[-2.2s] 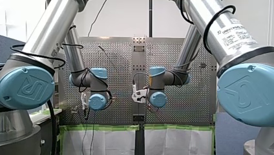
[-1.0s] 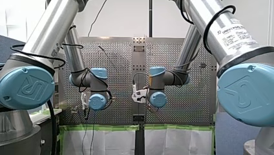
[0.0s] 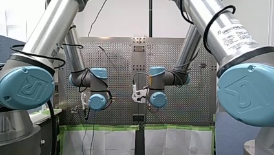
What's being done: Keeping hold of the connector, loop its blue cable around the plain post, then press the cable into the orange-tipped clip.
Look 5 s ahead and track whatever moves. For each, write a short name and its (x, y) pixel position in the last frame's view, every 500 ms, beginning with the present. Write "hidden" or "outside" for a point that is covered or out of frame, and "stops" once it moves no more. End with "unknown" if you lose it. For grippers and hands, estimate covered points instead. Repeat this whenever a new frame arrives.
robot's left gripper: (108, 95) (108, 95) (108, 95) (108, 95) (108, 95) (108, 95) (108, 95) (108, 95) (107, 95) (106, 104) (107, 103)
robot's right gripper: (147, 91) (147, 91) (147, 91) (147, 91) (147, 91) (147, 91) (147, 91) (147, 91) (147, 91) (148, 106) (148, 110)

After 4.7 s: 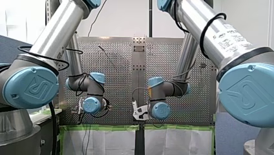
blue cable with connector: (91, 122) (92, 119) (90, 113) (89, 104) (92, 95) (90, 89) (89, 87) (87, 86) (82, 83) (76, 80) (73, 80)
robot's left gripper: (107, 104) (108, 100) (103, 92) (102, 76) (101, 58) (96, 38) (95, 31) (97, 35) (92, 25) (92, 32) (91, 38)
robot's right gripper: (148, 110) (146, 106) (142, 89) (141, 67) (142, 46) (142, 37) (140, 38) (139, 38) (140, 39) stops

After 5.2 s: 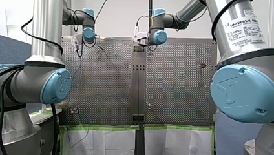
blue cable with connector: (73, 81) (74, 85) (77, 88) (81, 90) (82, 90) (83, 91) (84, 90) (84, 90) (89, 88) (94, 85) (99, 83)
robot's left gripper: (90, 40) (91, 44) (93, 49) (91, 53) (93, 55) (93, 60) (94, 62) stops
robot's right gripper: (142, 42) (142, 44) (141, 48) (141, 55) (142, 59) (142, 68) (142, 74) (140, 90) (141, 104) (144, 116) (151, 129)

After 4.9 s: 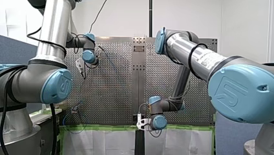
blue cable with connector: (98, 83) (103, 81) (104, 81) (104, 80) (105, 80) (106, 79) (107, 79) stops
robot's left gripper: (95, 62) (95, 62) (95, 62) (95, 62) (95, 62) (95, 62) (96, 62) (96, 62) (101, 64) (100, 65) (95, 53)
robot's right gripper: (149, 126) (159, 143) (160, 147) (161, 134) (163, 124) (164, 112) (165, 103) (168, 105) stops

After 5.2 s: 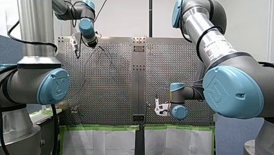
robot's left gripper: (93, 44) (92, 25) (96, 30) (94, 37) (93, 40) (93, 40) (92, 39) (95, 38) (104, 37) (111, 43) (112, 50)

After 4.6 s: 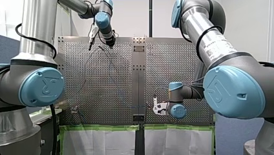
robot's left gripper: (112, 45) (112, 50) (114, 51) (112, 52) (110, 53) (111, 53) (111, 55) (112, 61) (110, 65) (110, 68) (112, 74)

